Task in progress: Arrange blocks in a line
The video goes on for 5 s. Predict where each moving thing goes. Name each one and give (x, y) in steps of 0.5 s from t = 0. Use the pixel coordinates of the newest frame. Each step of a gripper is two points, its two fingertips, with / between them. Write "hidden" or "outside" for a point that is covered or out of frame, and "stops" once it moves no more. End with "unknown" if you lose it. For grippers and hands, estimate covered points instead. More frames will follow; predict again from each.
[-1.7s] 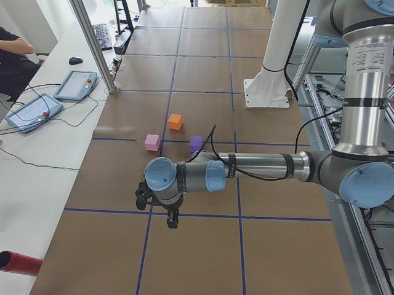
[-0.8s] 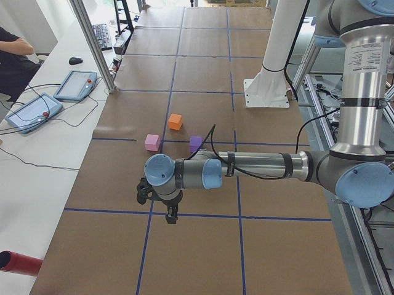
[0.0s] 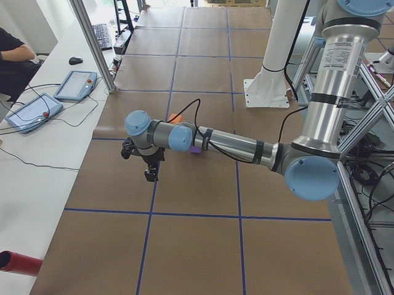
orange block: (175, 122) (175, 122) (175, 122) (175, 122) (175, 122) (175, 122) (175, 122) (175, 122) (175, 122) (169, 117) (164, 122)
robot's left gripper: (157, 184)/(164, 165) (155, 160)/(162, 144) (159, 143)/(166, 129) (166, 130)/(173, 118) (168, 123)/(174, 111) (170, 124)/(176, 112) (172, 126)/(178, 114) (173, 128)/(178, 116) (174, 127)/(178, 118) (167, 119)/(171, 112) (160, 127)/(164, 119)

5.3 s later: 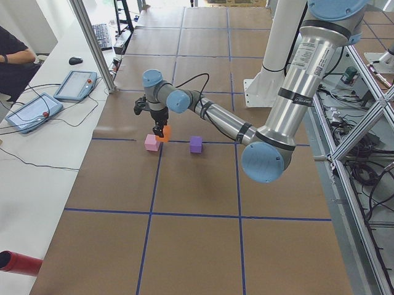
orange block: (163, 133) (169, 137) (174, 141) (175, 142) stops
robot's left gripper: (161, 136)/(165, 128) (169, 144)/(172, 136) (172, 144)/(175, 136) (175, 146)/(177, 138) (176, 147)/(178, 139) (175, 146)/(177, 138) (175, 147)/(177, 138) (175, 148)/(177, 140) (174, 149)/(177, 138) (171, 149)/(175, 135) (162, 141)/(165, 126)

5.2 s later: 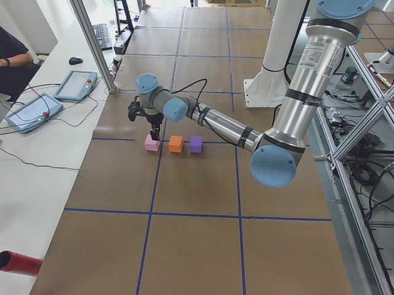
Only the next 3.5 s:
robot's left gripper: (158, 140)/(160, 125) (154, 157)/(155, 139) (155, 188)/(159, 167) (160, 207)/(165, 185) (166, 213)/(170, 190) (166, 213)/(170, 190) (166, 212)/(170, 189) (167, 208)/(170, 185)

